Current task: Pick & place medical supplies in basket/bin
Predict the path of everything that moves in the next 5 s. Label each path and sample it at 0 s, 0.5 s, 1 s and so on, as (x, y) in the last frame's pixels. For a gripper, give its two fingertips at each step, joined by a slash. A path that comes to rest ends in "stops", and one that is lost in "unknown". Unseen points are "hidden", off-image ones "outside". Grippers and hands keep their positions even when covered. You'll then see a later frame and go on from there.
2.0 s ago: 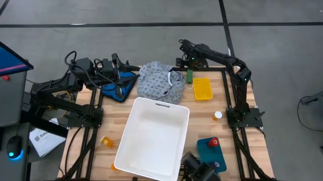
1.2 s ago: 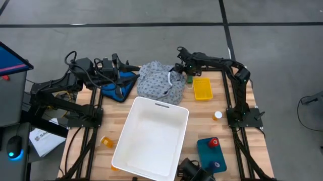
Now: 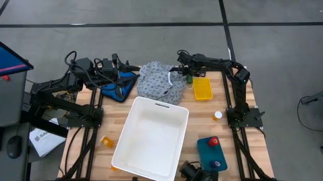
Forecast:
green thread spool: (190, 76) (190, 76) (190, 76) (190, 77) (189, 77) (188, 77) (189, 75) (194, 82) (201, 97) (208, 115) (216, 142)
robot's left gripper: (139, 68)/(140, 75) (140, 69)/(140, 76) (140, 69)/(140, 76) (140, 69)/(140, 76) (140, 70)/(140, 76) (140, 70)/(140, 76) (140, 70)/(140, 77) (140, 71)/(140, 77) (140, 73)/(140, 80) (140, 77)/(140, 84) (140, 78)/(140, 85)
robot's right gripper: (187, 74)/(193, 75) (188, 74)/(192, 75) (186, 72)/(190, 73) (188, 73)/(193, 74) (188, 76)/(193, 77) (186, 77)/(190, 78) (188, 76)/(191, 77) (194, 67)/(197, 67) (197, 81)/(200, 81) (206, 112)/(210, 112) (216, 143)/(219, 142)

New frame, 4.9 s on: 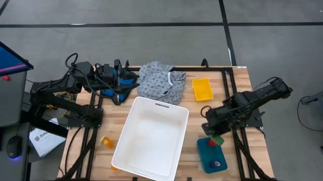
green thread spool: (216, 138) (220, 157) (215, 158) (211, 156) (213, 156) (214, 156) (206, 152) stops
robot's left gripper: (140, 77)/(140, 84) (140, 81)/(140, 88) (140, 81)/(140, 88) (140, 81)/(140, 88) (140, 81)/(140, 88) (140, 81)/(140, 88) (140, 81)/(140, 88) (140, 81)/(140, 88) (138, 97)/(137, 103) (141, 126)/(139, 131) (155, 149)/(155, 149)
robot's right gripper: (213, 137)/(217, 136) (219, 158)/(222, 155) (214, 162)/(217, 159) (210, 157)/(213, 154) (213, 157)/(216, 154) (213, 158)/(217, 154) (211, 158)/(217, 152) (207, 148)/(214, 143) (198, 135)/(205, 134) (194, 135)/(199, 133) (204, 138)/(207, 135)

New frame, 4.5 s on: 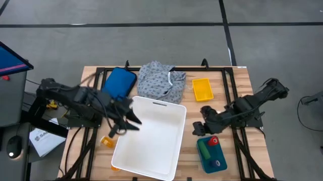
white plastic bin: (150, 137) (150, 137) (150, 137) (150, 137) (152, 138) (161, 140) (167, 140) stops
robot's left gripper: (141, 126)/(139, 131) (155, 149)/(155, 149) (126, 138)/(126, 138) (106, 146)/(106, 146) (116, 156)/(116, 156) (128, 164)/(128, 164) (129, 152)/(129, 152) (127, 118)/(127, 118) (124, 105)/(124, 105) (123, 102)/(123, 102) (123, 102)/(123, 102)
robot's right gripper: (194, 135)/(199, 133) (204, 138)/(207, 135) (208, 137)/(211, 134) (206, 131)/(210, 128) (208, 122)/(211, 120) (210, 126)/(212, 123) (210, 126)/(212, 124) (205, 119)/(209, 118) (198, 100)/(204, 98) (179, 95)/(184, 93) (183, 102)/(188, 99)

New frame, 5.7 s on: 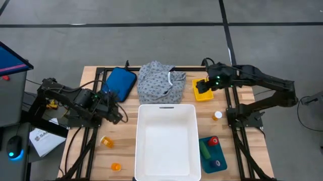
orange pill bottle: (116, 167) (116, 167) (116, 167) (116, 167) (116, 167) (116, 167) (116, 167) (117, 155) (118, 135) (128, 112) (140, 90)
robot's left gripper: (118, 108)/(118, 108) (109, 132)/(110, 139) (109, 160)/(108, 172) (115, 163)/(116, 175) (115, 162)/(117, 173) (114, 162)/(116, 172) (114, 164)/(116, 171) (115, 162)/(117, 169) (116, 134)/(120, 139) (119, 104)/(124, 108) (132, 85)/(136, 89)
robot's right gripper: (196, 87)/(201, 85) (197, 88)/(201, 86) (193, 88)/(198, 87) (193, 90)/(197, 88) (193, 90)/(197, 88) (193, 92)/(197, 90) (193, 91)/(197, 90) (193, 92)/(197, 90) (192, 90)/(196, 88) (190, 90)/(193, 86) (185, 86)/(188, 79)

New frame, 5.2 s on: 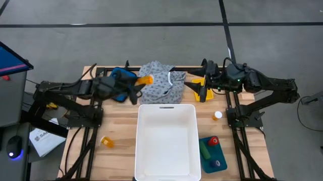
orange pill bottle: (145, 80) (162, 78) (167, 79) (169, 81) (170, 84) (171, 86) stops
robot's left gripper: (142, 78)/(146, 83) (161, 77)/(163, 81) (164, 78)/(167, 81) (165, 81)/(168, 84) (166, 83)/(169, 86) (167, 85)/(169, 87) stops
robot's right gripper: (184, 83)/(188, 73) (182, 90)/(186, 74) (173, 94)/(177, 77) (165, 94)/(169, 78) (164, 92)/(168, 77) (162, 96)/(164, 81) (162, 94)/(164, 80) (162, 93)/(164, 81) (162, 91)/(164, 81) (162, 90)/(164, 82) (163, 88)/(165, 81)

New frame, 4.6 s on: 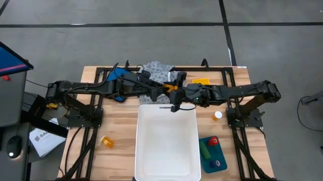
orange pill bottle: (171, 88) (171, 86) (177, 84) (191, 83) (198, 84) (200, 86) (201, 89) stops
robot's left gripper: (167, 86)/(169, 89) (165, 84)/(168, 87) (150, 74)/(154, 78) (141, 74)/(145, 78) (141, 76)/(146, 80) (141, 77)/(146, 81) (142, 78)/(146, 82) (141, 80)/(146, 84) (141, 80)/(146, 84) (142, 79)/(146, 84) (143, 78)/(147, 82)
robot's right gripper: (162, 90)/(164, 82) (163, 88)/(165, 81) (167, 83)/(170, 76) (187, 78)/(192, 73) (197, 80)/(203, 78) (197, 87)/(201, 84) (199, 88)/(201, 83) (197, 89)/(198, 83) (198, 85)/(199, 79) (206, 92)/(212, 89) (212, 105)/(221, 103)

